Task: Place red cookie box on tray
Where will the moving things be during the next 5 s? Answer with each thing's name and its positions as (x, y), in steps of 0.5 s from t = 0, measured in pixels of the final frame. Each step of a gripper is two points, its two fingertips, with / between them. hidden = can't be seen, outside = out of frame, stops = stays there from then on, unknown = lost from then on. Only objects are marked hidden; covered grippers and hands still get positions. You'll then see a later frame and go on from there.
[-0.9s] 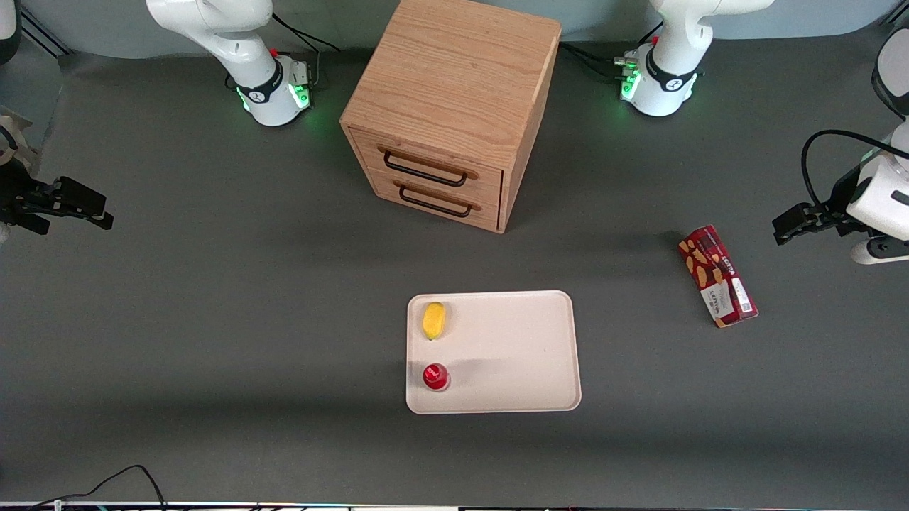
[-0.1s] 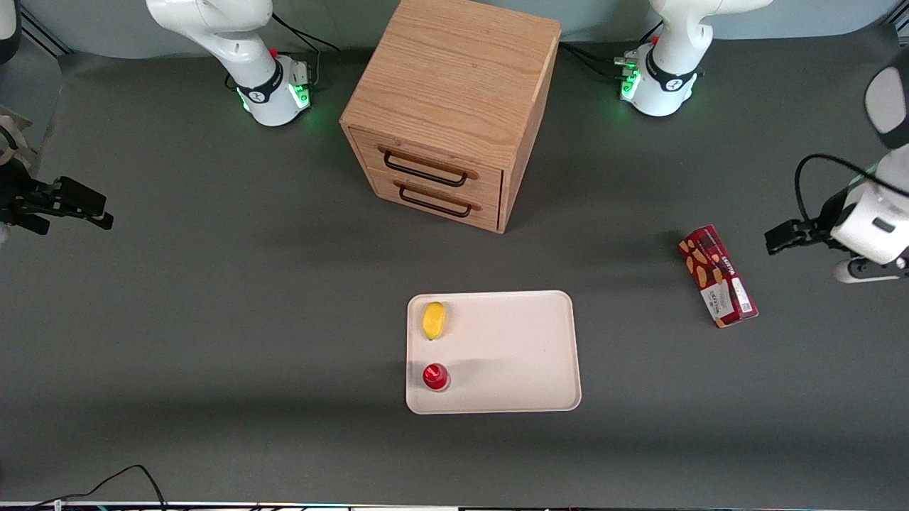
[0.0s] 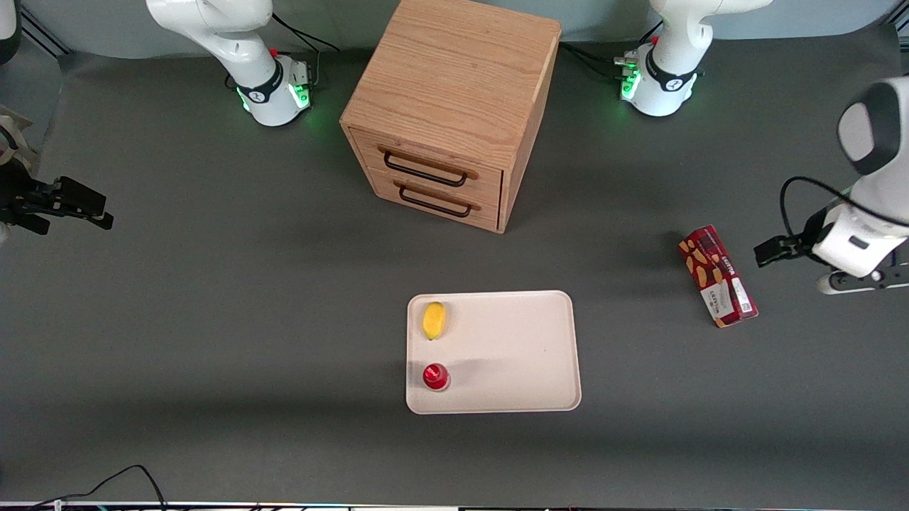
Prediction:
red cookie box: (719, 277) (719, 277) (719, 277) (722, 271) (747, 248) (713, 256) (587, 316) (558, 339) (550, 352) stops
gripper: (759, 263)/(810, 256) (718, 281)/(756, 272) (708, 288)/(734, 282) (722, 286)/(728, 284) (746, 265)/(753, 264) (744, 264)/(751, 262) (590, 332)/(596, 329) (558, 361)/(563, 359) (553, 365)/(558, 363) (545, 366)/(577, 353) (565, 333)/(610, 313)

